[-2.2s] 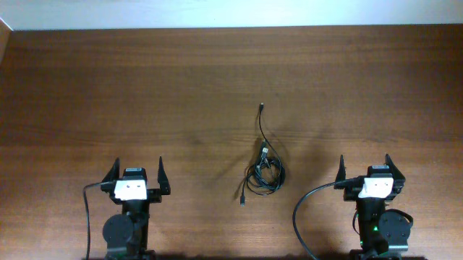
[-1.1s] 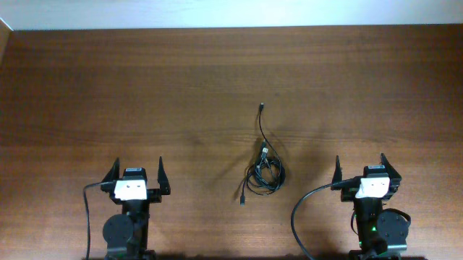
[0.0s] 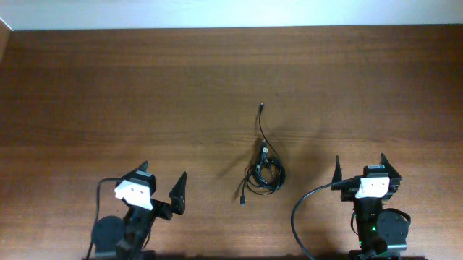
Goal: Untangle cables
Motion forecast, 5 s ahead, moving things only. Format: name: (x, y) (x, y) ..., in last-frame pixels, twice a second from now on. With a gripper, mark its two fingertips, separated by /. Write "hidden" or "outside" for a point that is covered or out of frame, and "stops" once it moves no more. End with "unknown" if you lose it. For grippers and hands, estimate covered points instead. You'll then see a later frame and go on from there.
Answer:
tangled black cables: (265, 170) (265, 170) (265, 170) (255, 168) (215, 156) (210, 155) (215, 153) (245, 156) (272, 165) (284, 169) (255, 173)
robot's left gripper: (148, 162)/(184, 171) (194, 154)/(213, 163) (223, 176)/(247, 178) (244, 173)/(253, 174) (193, 164)/(221, 156) (211, 179)/(221, 166) (194, 149)/(194, 149) (223, 178)/(224, 177) (257, 173)/(258, 173) (293, 185)/(293, 185) (234, 150)/(239, 148)
robot's right gripper: (339, 157)/(380, 155) (338, 157)/(379, 155) (338, 158)/(379, 155) (338, 158)/(379, 155) (338, 158)/(379, 155) (338, 158)/(379, 155) (338, 158)/(379, 155) (302, 179)/(310, 173) (288, 177)/(292, 175) (287, 180)/(287, 180) (278, 189)/(286, 185)

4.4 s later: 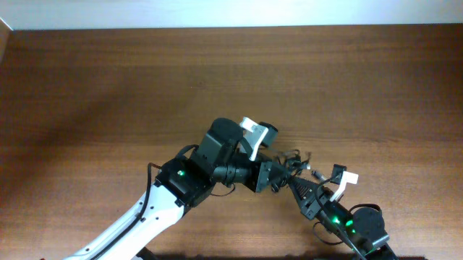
tangled black cables: (289, 168) (261, 172) (232, 176) (213, 177) (227, 176) (233, 183) (233, 183) (233, 177) (232, 161) (233, 160) (234, 165)
robot's left gripper: (283, 169)/(283, 169) (252, 149)/(252, 149) (195, 178)/(211, 171) (191, 200)/(204, 188) (208, 200)/(212, 199) (204, 160)/(235, 147) (210, 205)/(230, 189) (222, 202)/(222, 202) (215, 162)/(216, 162) (217, 175)/(217, 175) (220, 175)/(220, 175)
robot's right gripper: (289, 177)/(289, 177) (281, 184)/(287, 181) (277, 192)/(288, 189) (276, 191)/(288, 188) (276, 191)/(288, 188) (276, 191)/(290, 187) (277, 189)/(292, 186) (277, 189)/(292, 186) (275, 188)/(289, 174) (236, 179)/(245, 167) (242, 168)/(252, 158)

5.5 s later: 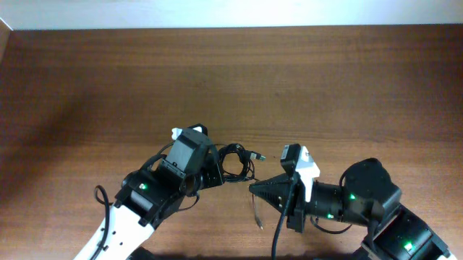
tangled black cables: (237, 165) (242, 162) (245, 156) (245, 155) (241, 158) (245, 155) (250, 156) (251, 157) (244, 155) (243, 151) (251, 146)
robot's left gripper: (218, 166)/(218, 166) (231, 163)/(231, 163) (222, 170)/(222, 170) (219, 145)/(219, 145) (221, 156)/(221, 156) (232, 154)/(232, 154) (238, 158)/(238, 158) (227, 152)/(227, 152) (238, 164)/(238, 164) (217, 133)/(217, 133) (241, 149)/(241, 149)
robot's right gripper: (251, 188)/(251, 188) (242, 195)/(249, 183) (305, 166)/(305, 166) (279, 178)/(295, 166) (243, 156)/(263, 143) (231, 157)/(238, 154) (240, 140)/(247, 139) (289, 174)/(294, 170) (269, 149)/(280, 144) (307, 185)/(329, 167) (247, 138)/(274, 129)

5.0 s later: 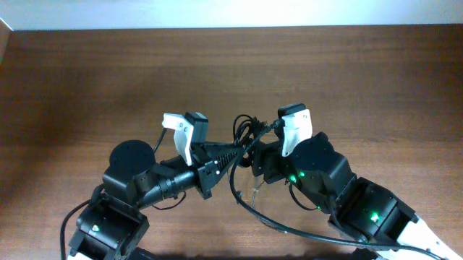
tangled black cables: (250, 144) (264, 157) (269, 163) (273, 168) (273, 164) (268, 154) (254, 139) (247, 157) (244, 155) stops
robot's left gripper: (240, 148)/(240, 148) (248, 158)/(248, 158) (250, 148)/(250, 148) (258, 168)/(258, 168) (259, 162)/(259, 162) (255, 147)/(255, 147) (243, 137)/(243, 137) (215, 161)/(247, 156) (233, 173)/(238, 167) (221, 173)/(235, 159) (227, 173)/(238, 158)
robot's right gripper: (246, 140)/(275, 130) (293, 177)/(295, 174) (263, 152)/(266, 151) (310, 167)/(337, 157) (263, 168)/(272, 168) (295, 167)/(295, 167) (308, 194)/(312, 186) (312, 185)/(340, 166) (312, 186)/(340, 167) (310, 191)/(343, 170) (312, 192)/(345, 172)

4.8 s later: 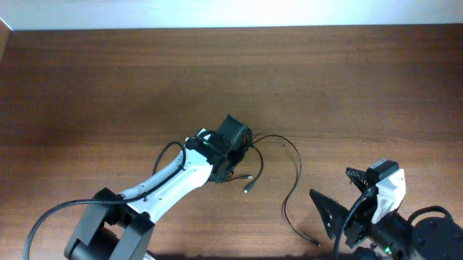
tangled black cables: (242, 152) (243, 152) (251, 153) (255, 153) (255, 153) (255, 153) (257, 156) (247, 154) (278, 173) (285, 180) (286, 185)
robot's left gripper: (222, 168)/(233, 156) (227, 170)/(236, 153) (231, 160)/(233, 156) (232, 161)/(237, 154) (232, 156)/(232, 156) (223, 147)/(234, 140) (235, 149)/(235, 149) (221, 150)/(221, 150) (262, 165)/(262, 165) (270, 171)/(270, 171) (269, 170)/(269, 170)
robot's right gripper: (312, 191)/(345, 171) (314, 192)/(348, 173) (315, 194)/(349, 175) (316, 195)/(350, 176) (316, 194)/(349, 175) (318, 189)/(351, 178) (318, 188)/(352, 178) (309, 194)/(325, 192) (290, 205)/(312, 185) (298, 191)/(298, 190) (277, 140)/(287, 140)

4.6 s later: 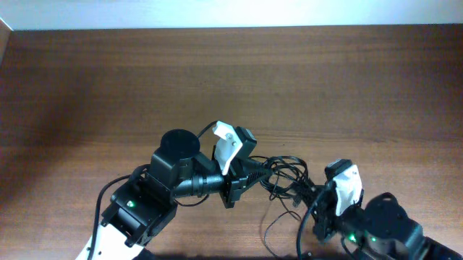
tangled black cables: (285, 180) (286, 186) (288, 192) (278, 175) (265, 153) (250, 134) (267, 156) (268, 153) (277, 163) (280, 167) (275, 161)
robot's left gripper: (270, 171)/(270, 171) (269, 170)/(269, 170) (275, 188)/(275, 188) (268, 196)/(268, 196) (267, 141)/(267, 141) (234, 121)/(234, 121) (257, 145)/(257, 145) (237, 117)/(237, 117) (252, 137)/(252, 137) (278, 171)/(278, 171) (268, 150)/(268, 150)
robot's right gripper: (299, 188)/(299, 187) (283, 144)/(301, 144) (315, 210)/(325, 197) (289, 194)/(289, 192) (270, 209)/(270, 209) (302, 187)/(308, 184) (266, 179)/(273, 173) (274, 200)/(274, 200) (296, 181)/(310, 169) (295, 131)/(311, 126) (321, 136)/(342, 131)

